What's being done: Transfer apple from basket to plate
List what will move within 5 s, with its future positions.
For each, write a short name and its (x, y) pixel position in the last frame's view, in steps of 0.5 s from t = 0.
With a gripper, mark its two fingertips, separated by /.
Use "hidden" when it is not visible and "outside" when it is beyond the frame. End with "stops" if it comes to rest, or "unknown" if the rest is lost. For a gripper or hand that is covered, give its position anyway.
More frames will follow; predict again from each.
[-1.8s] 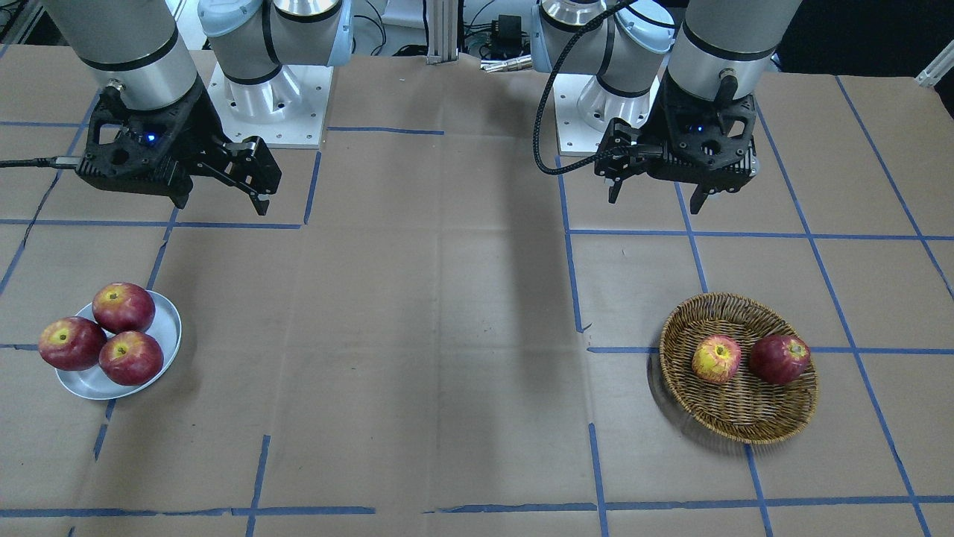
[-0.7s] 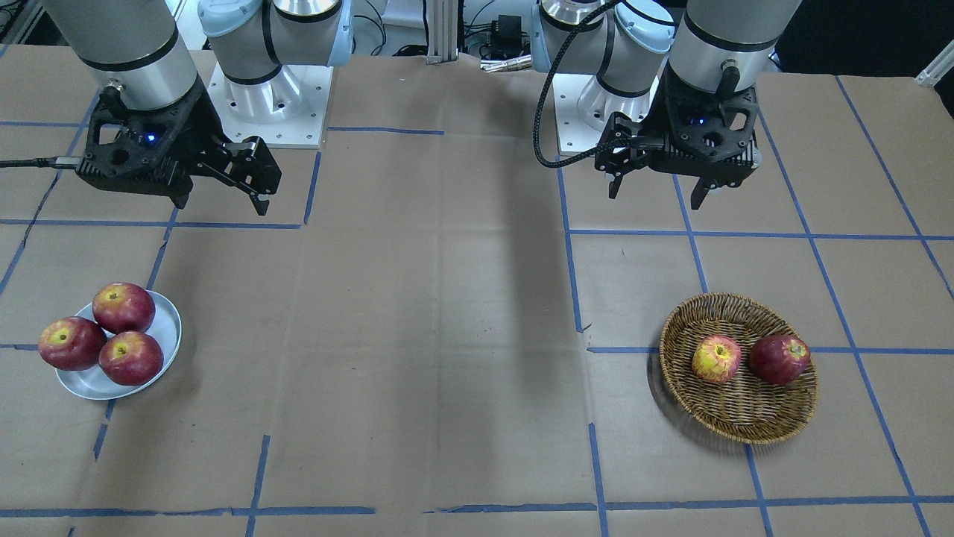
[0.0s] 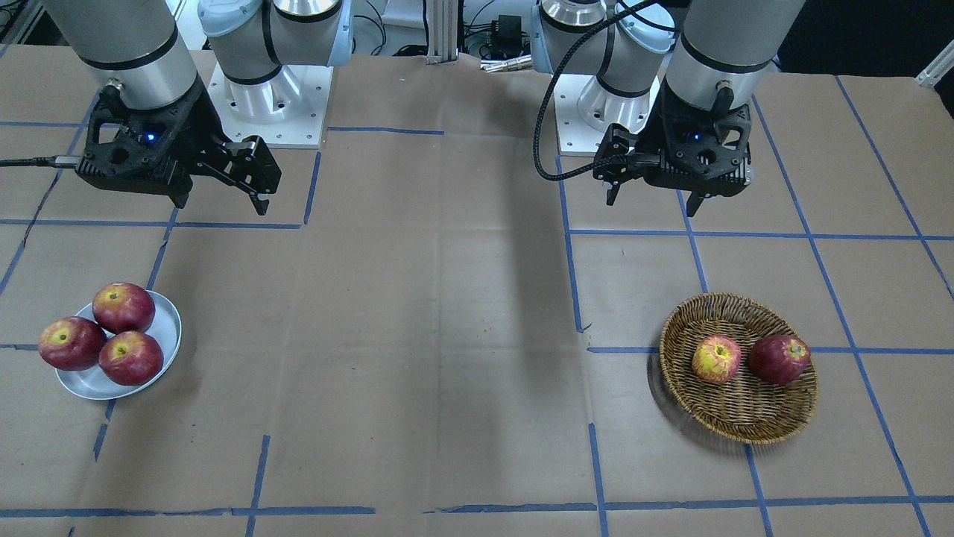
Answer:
yellow-red apple: (717, 358) (717, 358) (717, 358) (717, 358) (717, 358) (716, 358) (712, 358) (677, 354) (627, 349) (507, 342) (431, 337)
robot's left gripper: (684, 214)/(612, 204) (689, 217)/(618, 207) (720, 272)/(654, 255) (747, 337)/(689, 317) (737, 363)/(684, 343) (740, 369)/(686, 349) (731, 368)/(685, 351) (718, 365)/(685, 355) (618, 347)/(582, 342) (484, 344)/(450, 341) (451, 344)/(419, 342)

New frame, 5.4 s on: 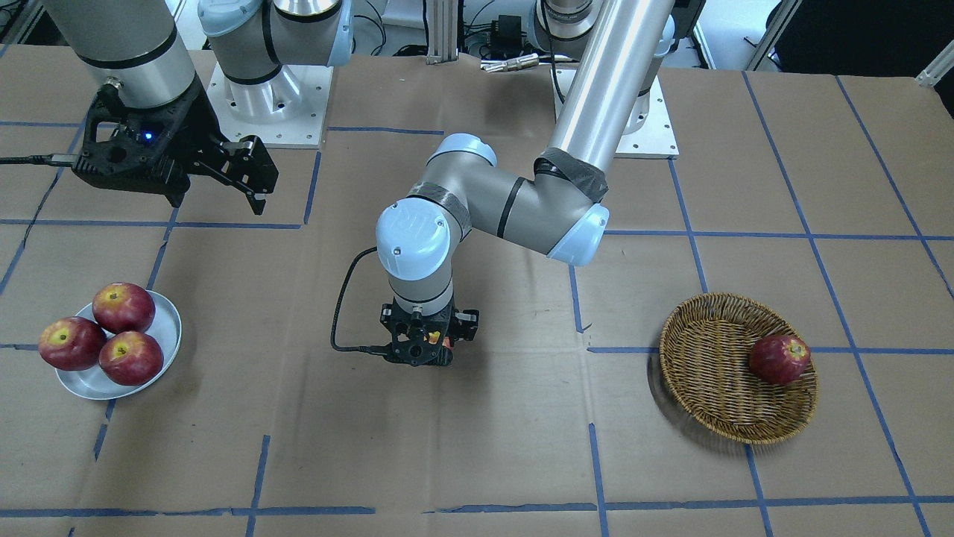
robot's left gripper: (451, 342)/(419, 340) (456, 341)/(413, 338) (470, 319)/(409, 314) (565, 221)/(493, 212) (682, 171)/(605, 162) (695, 170)/(618, 163) stops
robot's right gripper: (258, 209)/(182, 202) (258, 209)/(182, 202) (258, 209)/(182, 202) (259, 209)/(182, 202) (265, 217)/(188, 210) (362, 255)/(287, 248) (451, 304)/(384, 296) (473, 330)/(413, 325) (461, 339)/(405, 335) (458, 342)/(404, 337) (449, 343)/(413, 340)

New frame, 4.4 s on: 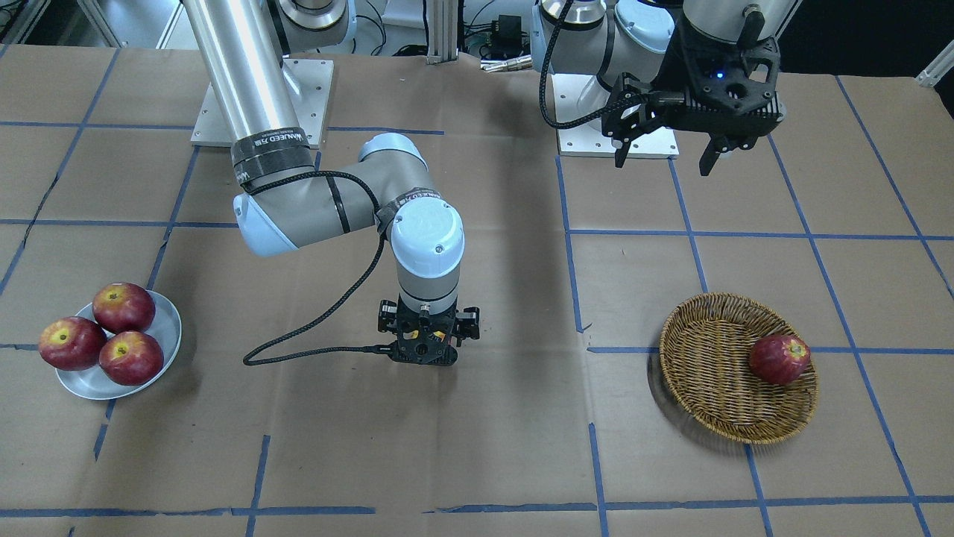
yellow-red apple: (431, 337) hidden hidden (232, 315) (202, 316) (151, 317) (99, 318) (77, 320) (85, 320) stops
robot's right gripper: (458, 342)/(404, 337) (452, 342)/(411, 338) (443, 341)/(408, 338) (351, 324)/(311, 321) (174, 314)/(128, 315) (87, 306)/(43, 312) (99, 320)/(58, 326) (110, 320)/(70, 326) (110, 321)/(69, 327) (104, 319)/(36, 327) (104, 298)/(26, 308)

